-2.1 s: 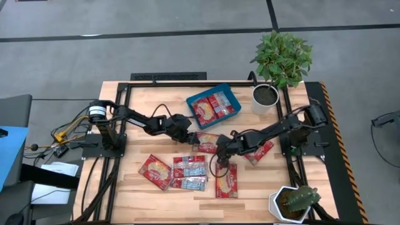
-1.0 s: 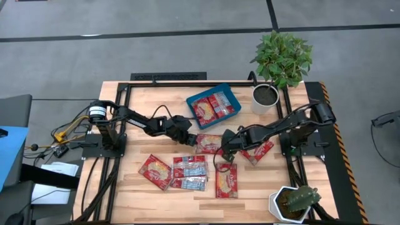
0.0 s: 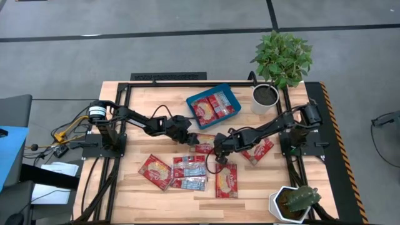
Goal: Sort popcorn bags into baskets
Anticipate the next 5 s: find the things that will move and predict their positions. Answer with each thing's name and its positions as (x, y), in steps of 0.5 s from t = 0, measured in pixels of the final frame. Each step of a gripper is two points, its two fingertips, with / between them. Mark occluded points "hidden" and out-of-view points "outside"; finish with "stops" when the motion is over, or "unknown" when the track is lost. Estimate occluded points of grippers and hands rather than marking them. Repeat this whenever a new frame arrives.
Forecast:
red popcorn bag: (207, 144) (206, 150) (207, 137) (210, 111) (213, 95) (217, 98) (219, 101) stops
red popcorn bag: (257, 149) (257, 149) (257, 149) (257, 149) (257, 149) (257, 149) (257, 149) (257, 149) (253, 149) (243, 149) (218, 150)
robot's left gripper: (194, 144)/(198, 145) (195, 149)/(195, 149) (196, 140)/(196, 140) (199, 96)/(199, 96) (208, 83)/(208, 83) (210, 89)/(211, 90) (218, 87)/(218, 91) (211, 76)/(214, 82) (186, 88)/(186, 94) (160, 113)/(161, 118) (166, 126)/(168, 127)
robot's right gripper: (219, 149)/(220, 147) (223, 143)/(225, 140) (236, 129)/(237, 127) (240, 127)/(241, 125) (240, 125)/(241, 123) (240, 123)/(242, 121) (240, 123)/(242, 121) (251, 127)/(253, 126) (260, 140)/(260, 139) (246, 152)/(246, 152) (197, 149)/(197, 148)

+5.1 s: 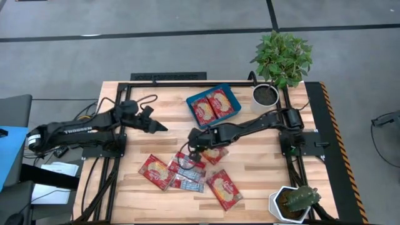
red popcorn bag: (212, 151) (210, 150) (210, 149) (210, 149) (210, 149) (209, 148) (207, 148) (204, 150) (203, 150) stops
robot's left gripper: (165, 128)/(167, 129) (170, 127)/(173, 128) (179, 134)/(183, 136) (187, 136)/(191, 139) (190, 138)/(194, 140) (191, 139)/(195, 141) (191, 139)/(194, 141) (191, 141)/(194, 144) (189, 142)/(192, 144) (185, 146)/(189, 148) (185, 146)/(189, 148)
robot's right gripper: (194, 147)/(194, 146) (220, 150)/(221, 150) (231, 153)/(231, 152) (225, 150)/(225, 150) (216, 148)/(217, 148) (229, 148)/(229, 147) (221, 148)/(221, 147) (209, 147)/(210, 146) (209, 150)/(209, 150) (211, 160)/(211, 160) (206, 155)/(206, 155)

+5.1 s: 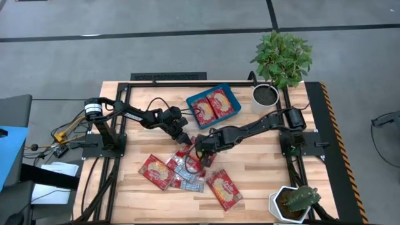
red popcorn bag: (201, 151) (200, 152) (197, 146) (195, 140) (196, 134) (198, 121) (202, 109) (206, 105) (204, 106) stops
red and blue popcorn bag: (185, 166) (185, 166) (185, 167) (185, 167) (181, 170) (171, 178) (166, 182) stops
robot's left gripper: (185, 145)/(189, 148) (183, 145)/(187, 148) (183, 147)/(187, 151) (184, 147)/(187, 150) (186, 150)/(186, 150) (188, 135)/(188, 135) (198, 105)/(198, 105) (200, 105)/(200, 105) (198, 103)/(199, 106) (190, 95)/(193, 101) (194, 86)/(197, 92)
robot's right gripper: (203, 151)/(203, 151) (209, 155)/(209, 155) (210, 165)/(210, 164) (203, 156)/(204, 155) (213, 154)/(213, 153) (224, 140)/(225, 140) (228, 141)/(228, 141) (229, 144)/(229, 143) stops

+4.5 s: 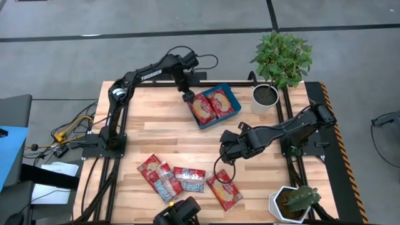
red popcorn bag: (224, 189) (224, 189) (224, 189) (224, 189) (224, 189) (224, 189) (219, 183) (209, 167) (204, 155) (202, 149) (200, 153)
robot's left gripper: (190, 95)/(193, 101) (194, 86)/(197, 92) (200, 105)/(200, 105) (202, 117)/(202, 117) (196, 114)/(196, 114) (172, 139)/(171, 141) (178, 140)/(179, 145) (186, 146)/(187, 150) (190, 144)/(192, 148) (191, 142)/(193, 145) (192, 146)/(192, 146)
robot's right gripper: (229, 142)/(230, 141) (229, 144)/(230, 144) (229, 145)/(230, 144) (230, 146)/(230, 145) (228, 165)/(228, 164) (233, 190)/(233, 190) (225, 188)/(225, 188) (216, 168)/(216, 168) (209, 155)/(209, 155) (205, 150)/(205, 150) (211, 150)/(211, 150)

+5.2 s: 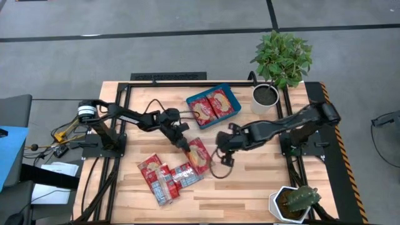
red popcorn bag: (199, 156) (209, 124) (217, 96) (221, 99) stops
red and blue popcorn bag: (186, 175) (186, 175) (186, 175) (186, 175) (186, 175) (186, 175) (186, 175) (186, 173) (186, 169) (186, 166) (186, 166)
robot's left gripper: (191, 149)/(191, 149) (199, 117)/(199, 118) (209, 90)/(209, 90) (214, 92)/(214, 92) (215, 90)/(217, 95) (198, 92)/(200, 97) (180, 122)/(179, 128) (167, 150)/(168, 155) (169, 152)/(171, 156) (176, 149)/(179, 153) (181, 140)/(183, 144)
robot's right gripper: (220, 147)/(220, 146) (232, 140)/(232, 139) (234, 142)/(234, 142) (236, 144)/(236, 143) (236, 143)/(237, 142) (234, 141)/(234, 141) (212, 161)/(212, 160) (201, 177)/(201, 176) (198, 175)/(198, 175) (199, 146)/(199, 146) (194, 164)/(194, 164)

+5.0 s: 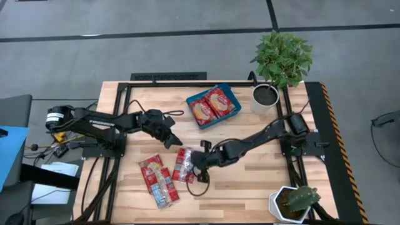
red and blue popcorn bag: (186, 166) (188, 164) (191, 154) (192, 153) (192, 152) (193, 152) (192, 152) (191, 152) (190, 151) (195, 131) (202, 113)
robot's left gripper: (181, 140)/(183, 144) (179, 141)/(181, 144) (179, 134)/(182, 139) (178, 130)/(181, 134) (183, 136)/(185, 139) (186, 129)/(189, 133) (185, 137)/(187, 141) (187, 142)/(189, 145) (187, 144)/(188, 144) (189, 128)/(189, 128) (198, 102)/(198, 103)
robot's right gripper: (194, 164)/(194, 164) (194, 167)/(194, 167) (196, 157)/(196, 156) (193, 160)/(193, 160) (200, 161)/(200, 161) (195, 163)/(195, 163) (200, 168)/(200, 167) (199, 164)/(199, 163) (203, 159)/(203, 159) (224, 149)/(224, 149) (234, 138)/(234, 137)

